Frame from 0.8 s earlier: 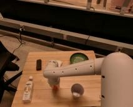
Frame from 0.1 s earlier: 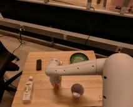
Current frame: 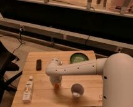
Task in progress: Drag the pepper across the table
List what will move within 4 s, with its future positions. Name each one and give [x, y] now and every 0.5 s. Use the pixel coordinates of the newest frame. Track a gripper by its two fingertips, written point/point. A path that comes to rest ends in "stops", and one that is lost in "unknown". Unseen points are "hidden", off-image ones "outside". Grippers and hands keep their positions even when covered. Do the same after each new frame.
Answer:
red pepper: [57, 86] [58, 85] [58, 84] [59, 84] [59, 83] [60, 83] [60, 82] [60, 81] [60, 81]
robot's right gripper: [57, 86]/[56, 86] [58, 85]/[57, 85] [59, 85]/[58, 85] [59, 84]/[59, 84] [60, 83]/[59, 83] [60, 83]/[59, 83] [60, 82]/[59, 82] [60, 81]/[59, 81] [60, 81]/[60, 81]

